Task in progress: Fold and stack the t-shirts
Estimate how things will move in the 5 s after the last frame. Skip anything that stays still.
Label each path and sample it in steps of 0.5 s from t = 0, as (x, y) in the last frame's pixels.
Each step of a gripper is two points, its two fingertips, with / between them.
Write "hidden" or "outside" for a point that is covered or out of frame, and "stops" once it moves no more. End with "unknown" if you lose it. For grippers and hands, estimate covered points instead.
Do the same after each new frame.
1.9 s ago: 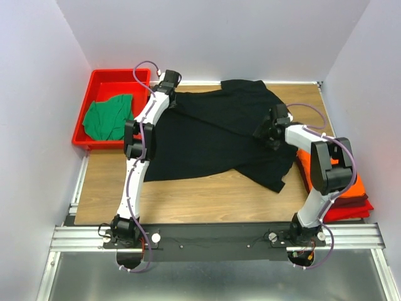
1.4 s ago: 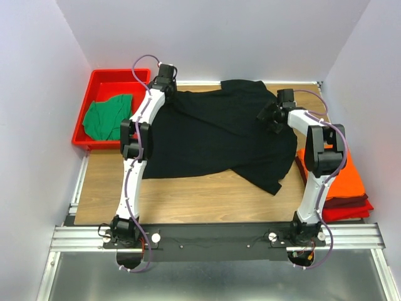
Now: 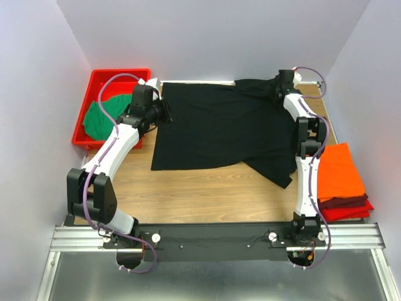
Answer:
black t-shirt: (232, 127) (233, 127) (233, 127) (233, 127) (234, 126) (227, 128) (225, 129) (225, 129) (224, 129) (226, 131) (230, 135)
robot's left gripper: (172, 117)/(175, 117) (158, 153)/(163, 150) (147, 166)/(155, 161) (151, 163)/(159, 159) (157, 152)/(157, 152) (138, 138)/(138, 138) (141, 139)/(141, 139) (142, 140)/(142, 140) (144, 142)/(144, 142) (146, 150)/(146, 150) (149, 155)/(149, 155)
robot's right gripper: (265, 94)/(275, 102) (263, 95)/(274, 103) (254, 112)/(267, 119) (262, 118)/(275, 125) (262, 139)/(274, 146) (250, 172)/(263, 178) (256, 183)/(270, 190) (250, 188)/(262, 193) (257, 187)/(257, 187) (268, 174)/(268, 174) (284, 180)/(284, 180)

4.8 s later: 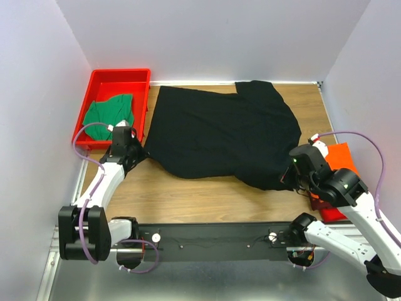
black t-shirt: (230, 135) (230, 135) (229, 133) (229, 130) stops
robot's left gripper: (147, 153)/(147, 153) (150, 148)/(150, 148) (156, 139)/(156, 139) (156, 133)/(156, 133) (151, 130)/(151, 130) (151, 130)/(151, 130) (152, 131)/(152, 131) (152, 127)/(152, 127) (150, 128)/(162, 121) (153, 136)/(165, 130) (156, 132)/(168, 128)
robot's right gripper: (281, 176)/(281, 176) (273, 170)/(273, 170) (277, 146)/(277, 146) (280, 141)/(280, 141) (283, 136)/(283, 136) (284, 134)/(284, 134) (285, 134)/(285, 134) (286, 134)/(286, 134) (282, 130)/(290, 138) (271, 136)/(281, 144) (271, 153)/(280, 160)

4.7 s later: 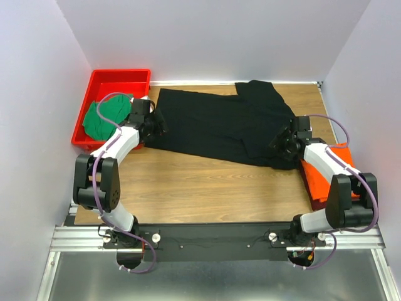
robot's left gripper: (156, 135)/(168, 130) (153, 137)/(165, 133) (149, 150)/(159, 144) (157, 146)/(157, 146) (153, 150)/(153, 150) (154, 154)/(154, 154) (159, 139)/(163, 137) (158, 125)/(163, 124) (158, 124)/(163, 123) (158, 126)/(163, 125) (159, 129)/(164, 128)
robot's right gripper: (269, 147)/(278, 154) (274, 157)/(283, 164) (276, 156)/(285, 163) (276, 155)/(285, 163) (280, 161)/(290, 169) (280, 155)/(291, 164) (281, 155)/(285, 158) (281, 155)/(285, 158) (283, 151)/(283, 151) (280, 133)/(280, 133) (275, 125)/(275, 125)

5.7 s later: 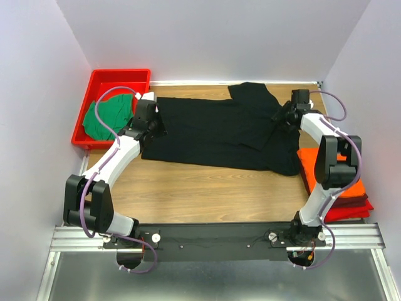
black t-shirt: (226, 131) (226, 131) (226, 131) (226, 131) (226, 131) (226, 131) (226, 131) (225, 133) (223, 137) stops
robot's left gripper: (160, 129)/(165, 128) (162, 129)/(166, 129) (162, 129)/(166, 128) (162, 130)/(166, 129) (162, 131)/(166, 130) (165, 135)/(169, 134) (169, 145)/(173, 144) (167, 147)/(170, 146) (165, 156)/(168, 154) (165, 118)/(169, 116) (157, 99)/(160, 98)
robot's right gripper: (271, 122)/(278, 128) (259, 138)/(267, 143) (256, 135)/(262, 140) (255, 126)/(258, 129) (253, 122)/(253, 122) (252, 113)/(260, 119) (261, 135)/(270, 141) (266, 148)/(275, 154) (271, 156)/(281, 162) (272, 117)/(281, 124) (261, 89)/(269, 94)

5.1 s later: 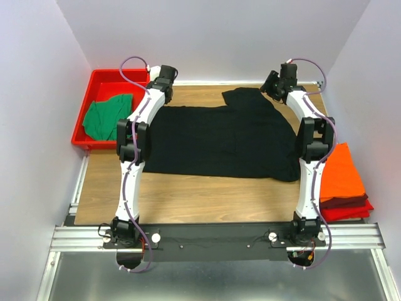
robot's right gripper: (260, 90)/(268, 95) (262, 96)/(270, 99) (265, 102)/(271, 104) (270, 104)/(270, 104) (276, 107)/(276, 107) stops

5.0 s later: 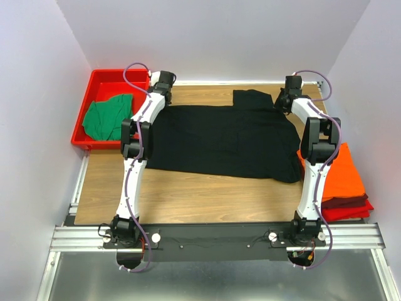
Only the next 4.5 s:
black t-shirt: (225, 138) (225, 138) (224, 140) (223, 145) (224, 150) stops
robot's left gripper: (157, 106)/(157, 106) (159, 107)/(159, 107) (158, 101)/(158, 101) (156, 112)/(156, 112) (154, 118)/(154, 118) (153, 129)/(153, 129) (154, 132)/(154, 132) (154, 136)/(154, 136) (149, 133)/(158, 127) (154, 131)/(163, 125)
robot's right gripper: (276, 108)/(276, 108) (280, 100)/(280, 100) (285, 105)/(285, 105) (290, 118)/(290, 118) (288, 136)/(288, 136) (287, 145)/(287, 145) (289, 151)/(289, 151) (288, 153)/(288, 154) (285, 141)/(291, 147) (279, 127)/(285, 132)

